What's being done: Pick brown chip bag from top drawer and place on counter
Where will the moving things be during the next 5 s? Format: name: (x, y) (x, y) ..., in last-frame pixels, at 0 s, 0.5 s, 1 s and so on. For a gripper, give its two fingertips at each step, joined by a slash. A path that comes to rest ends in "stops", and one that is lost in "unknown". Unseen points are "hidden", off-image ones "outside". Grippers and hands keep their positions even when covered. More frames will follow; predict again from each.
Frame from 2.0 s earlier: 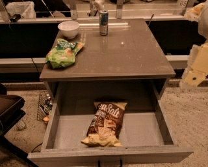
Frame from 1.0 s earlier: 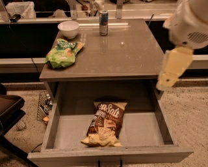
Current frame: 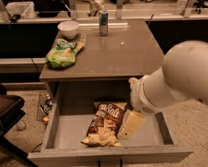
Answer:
robot gripper: (121, 137)/(131, 80) (114, 138)/(120, 84) (107, 140)/(110, 87) (108, 139)/(102, 89) (110, 140)/(101, 90) (108, 135)/(99, 90) (113, 130)/(104, 91) (117, 132)/(107, 97) (117, 133)/(109, 104) (116, 131)/(109, 108) (115, 130)/(110, 109)

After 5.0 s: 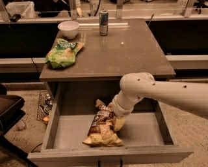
brown chip bag: (104, 125) (108, 119) (117, 102) (131, 91) (134, 88) (134, 90) (133, 104) (146, 104) (151, 84) (144, 62) (129, 46)
robot gripper: (115, 130)/(110, 109) (118, 120)/(112, 101) (127, 101)/(122, 83) (139, 85)/(131, 71) (142, 80)/(134, 68) (142, 82)/(134, 71) (142, 96)/(136, 85) (159, 95)/(151, 83) (164, 76)/(157, 64) (156, 57)/(150, 45) (141, 42)/(135, 31)

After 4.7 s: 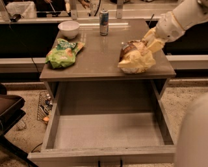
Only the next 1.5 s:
brown chip bag: (136, 57) (125, 40) (122, 34) (121, 36)
robot gripper: (148, 52)/(142, 40) (137, 37)/(131, 26) (134, 31)/(128, 19) (131, 32)/(125, 20)

